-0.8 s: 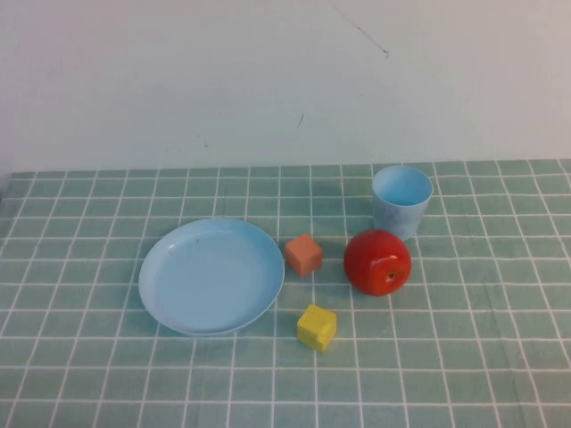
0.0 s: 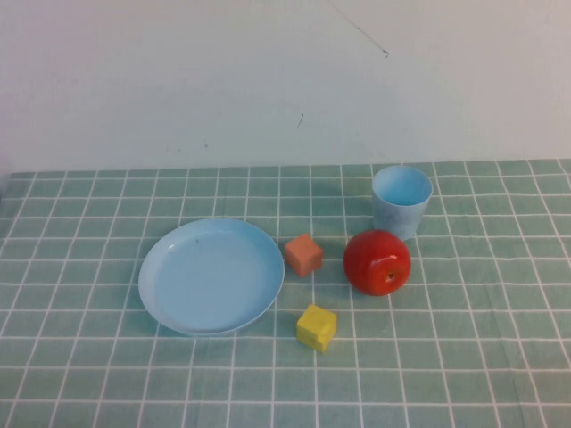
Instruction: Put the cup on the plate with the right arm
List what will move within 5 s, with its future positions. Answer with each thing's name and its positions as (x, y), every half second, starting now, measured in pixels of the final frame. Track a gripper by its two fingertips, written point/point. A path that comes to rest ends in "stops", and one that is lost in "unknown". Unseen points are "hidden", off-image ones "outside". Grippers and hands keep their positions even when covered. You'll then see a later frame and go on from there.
light blue cup: (401, 202) (401, 202) (401, 202) (401, 202) (401, 202) (401, 202) (401, 202) (401, 202) (401, 202) (403, 203) (390, 159)
robot's right gripper: outside outside outside outside outside outside outside (512, 133)/(527, 129) (421, 168)/(438, 159) (407, 194)/(424, 186) (425, 166)/(426, 166)

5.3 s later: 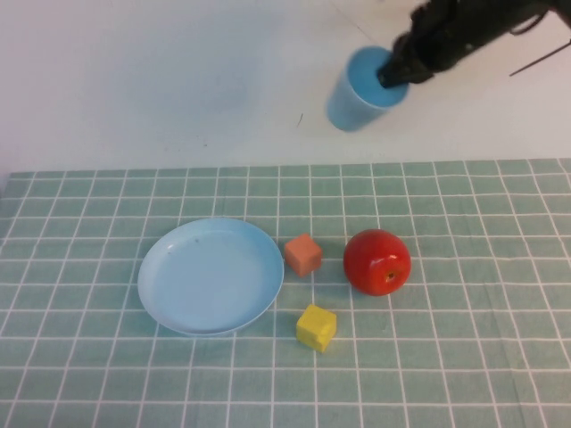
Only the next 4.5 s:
light blue cup: (367, 89) (203, 226) (219, 261) stops
robot's right gripper: (378, 77)/(380, 77) (212, 203)/(213, 202) (229, 244)/(230, 242) (211, 218)/(221, 198) (289, 79)/(289, 79) (446, 77)/(446, 77) (562, 213)/(562, 213) outside outside outside

